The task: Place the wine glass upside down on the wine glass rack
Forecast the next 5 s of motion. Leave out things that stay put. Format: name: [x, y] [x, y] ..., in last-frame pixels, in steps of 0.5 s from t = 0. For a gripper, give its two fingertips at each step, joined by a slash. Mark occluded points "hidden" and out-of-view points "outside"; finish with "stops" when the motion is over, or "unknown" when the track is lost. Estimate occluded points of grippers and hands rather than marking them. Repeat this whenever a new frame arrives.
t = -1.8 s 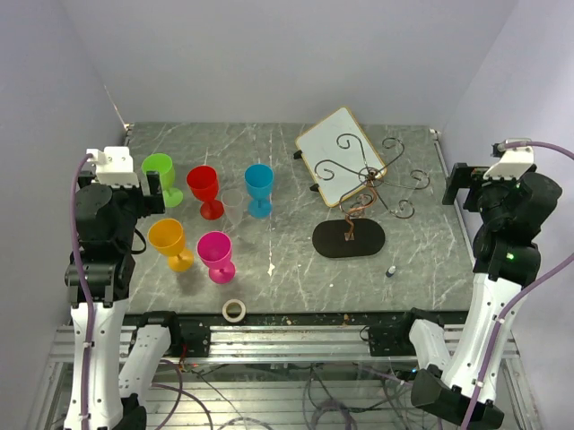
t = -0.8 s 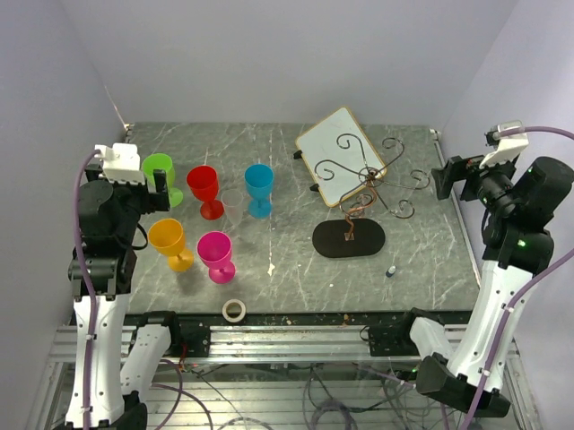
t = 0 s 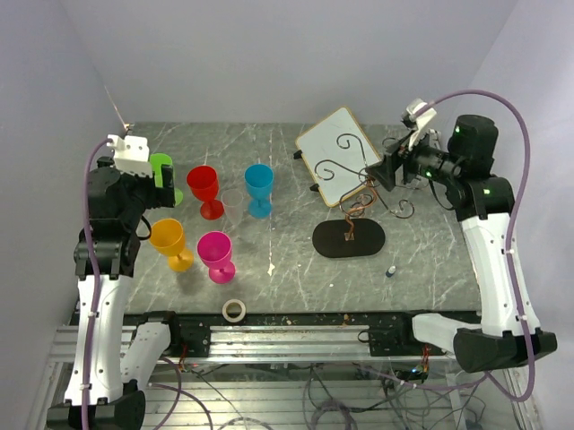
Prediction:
scrolled wire wine glass rack: [363, 200] [363, 200] [363, 200] [362, 197] [361, 193] [358, 187] stops
robot's left gripper: [132, 173]/[170, 178] [133, 173]/[171, 178] [133, 173]/[171, 178] [137, 172]/[174, 179] [139, 173]/[176, 181] [142, 175]/[178, 183] [154, 177]/[187, 188] [168, 175]/[197, 188] [217, 171]/[235, 184] [225, 183]/[236, 193] [228, 189]/[233, 194]
robot's right gripper: [367, 168]/[387, 149] [362, 169]/[370, 158] [365, 170]/[366, 168] [361, 161]/[362, 159] [358, 157]/[360, 155] [356, 154]/[358, 152] [359, 155]/[364, 147] [364, 161]/[380, 141] [375, 164]/[394, 142] [381, 163]/[402, 142] [382, 165]/[403, 144]

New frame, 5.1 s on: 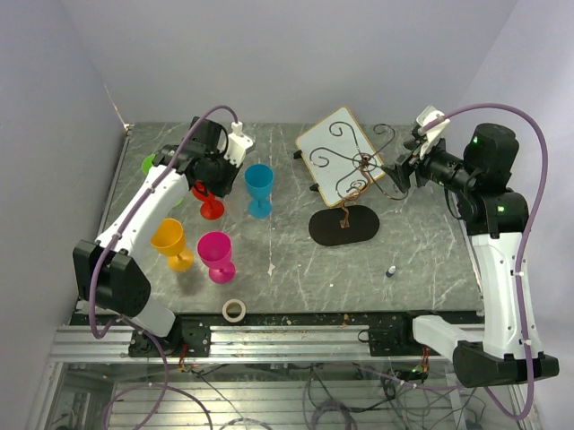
clear wine glass: [235, 215] [234, 199] [224, 180] [236, 103] [261, 87] [279, 92] [283, 96] [290, 99] [329, 98] [400, 90] [451, 117]
robot's left gripper: [230, 191]/[232, 192] [229, 180]/[229, 180] [211, 166]/[211, 166] [202, 94]/[202, 94] [228, 75]/[228, 75] [243, 85]/[243, 85] [247, 88]/[247, 88] [247, 88]/[249, 91] [223, 89]/[243, 105] [197, 102]/[221, 120] [190, 119]/[214, 139]
robot's right gripper: [383, 165]/[403, 144] [387, 164]/[410, 142] [383, 158]/[409, 133] [348, 126]/[367, 99] [340, 111]/[360, 84] [335, 106]/[348, 88] [332, 98]/[336, 93] [332, 98]/[333, 97] [380, 88]/[381, 87] [461, 84]/[463, 84] [508, 120]/[510, 119]

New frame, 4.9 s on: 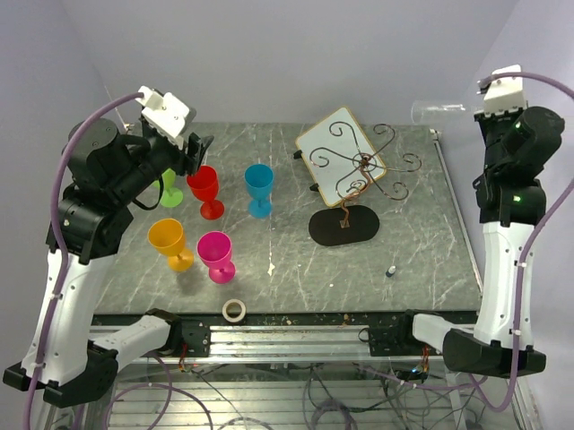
clear wine glass: [453, 112] [442, 152] [422, 168] [403, 170] [392, 181] [390, 194] [400, 197] [398, 193] [396, 194] [394, 195] [395, 189]
robot's left gripper: [190, 117]/[214, 137] [187, 122]/[211, 143] [186, 122]/[210, 143] [186, 122]/[209, 143] [185, 122]/[209, 142] [185, 121]/[208, 142] stops
robot's right gripper: [511, 111]/[513, 111] [491, 134]/[493, 133] [451, 134]/[452, 132] [418, 135]/[418, 133] [407, 143]/[408, 141] [412, 151]/[413, 150] [427, 157]/[428, 156] [424, 156]/[425, 154] [416, 154]/[417, 152] [411, 160]/[412, 156] [407, 163]/[408, 157]

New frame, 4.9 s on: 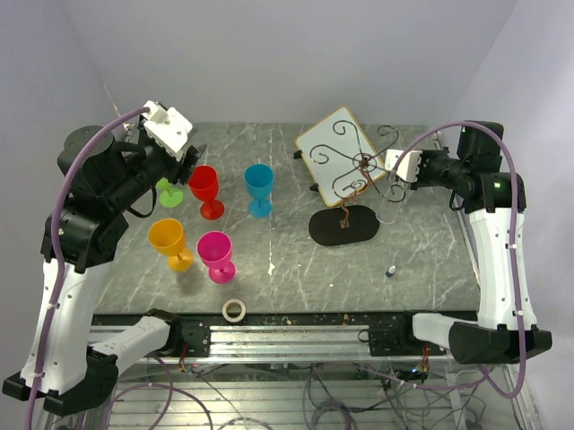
pink plastic wine glass: [216, 256] [216, 256] [216, 256] [216, 256] [216, 256] [216, 256] [216, 255] [216, 238] [220, 218] [224, 202] [251, 142]
robot's left gripper: [183, 124]/[207, 145] [181, 128]/[205, 150] [183, 138]/[207, 161] [187, 168]/[210, 191] [197, 212]/[213, 233] [203, 227]/[212, 240] [208, 238]/[208, 238] [205, 220]/[205, 220] [203, 215]/[203, 215] [204, 189]/[204, 189] [222, 129]/[222, 129]
robot's right gripper: [408, 162]/[409, 157] [403, 166]/[405, 158] [392, 172]/[396, 156] [389, 159]/[403, 132] [397, 154]/[417, 125] [396, 155]/[416, 127] [395, 165]/[415, 138] [410, 170]/[440, 143] [404, 192]/[432, 171] [406, 170]/[429, 153] [368, 142]/[380, 126]

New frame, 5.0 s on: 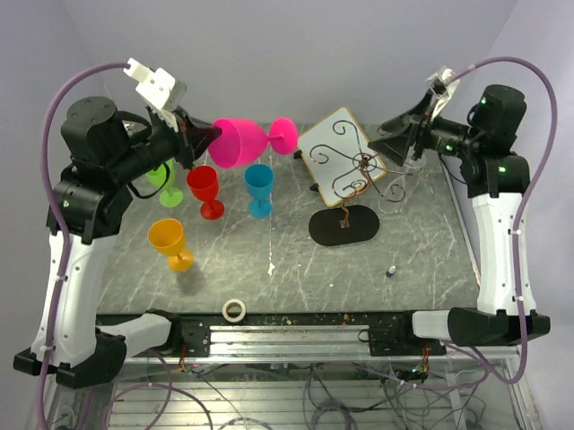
pink plastic wine glass: [251, 142] [258, 130] [260, 128] [270, 129] [311, 111] [355, 97] [370, 107] [377, 110] [377, 113] [380, 101] [385, 88]
robot's left gripper: [222, 129]/[222, 129] [230, 117]/[230, 117] [231, 120]/[231, 120] [228, 123]/[235, 129] [193, 126]/[222, 145] [174, 154]/[205, 182] [176, 172]/[202, 202] [177, 179]/[202, 209] [182, 180]/[206, 207] [186, 177]/[208, 203] [187, 177]/[209, 203]
robot's right gripper: [369, 143]/[381, 126] [315, 140]/[323, 124] [296, 132]/[300, 125] [301, 121]/[301, 120] [361, 91]/[363, 90] [399, 85]/[400, 84] [412, 90]/[414, 89] [419, 90]/[421, 88] [407, 93]/[409, 92] [412, 83]/[414, 81] [424, 65]/[426, 63]

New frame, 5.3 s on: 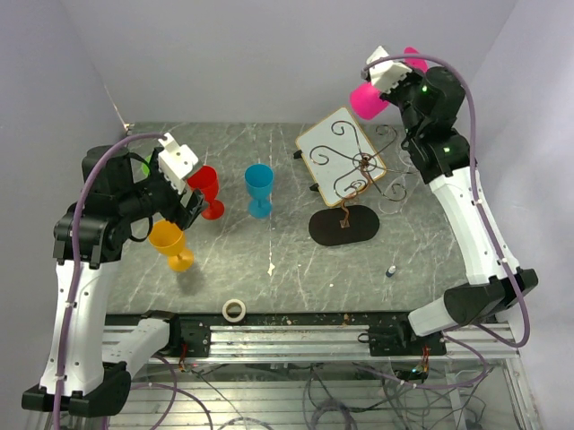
pink plastic wine glass: [385, 87] [370, 110] [364, 131] [364, 144] [369, 149] [376, 149] [383, 150] [377, 148] [370, 150] [370, 155] [372, 158]
robot's right gripper: [416, 70]/[418, 69] [393, 91]/[394, 89] [382, 110]/[383, 108] [385, 120]/[385, 118] [391, 126]/[392, 125] [403, 128]/[404, 126] [406, 127]/[406, 125] [397, 124]/[397, 122] [388, 126]/[388, 124] [387, 131]/[388, 129] [387, 136]/[388, 132]

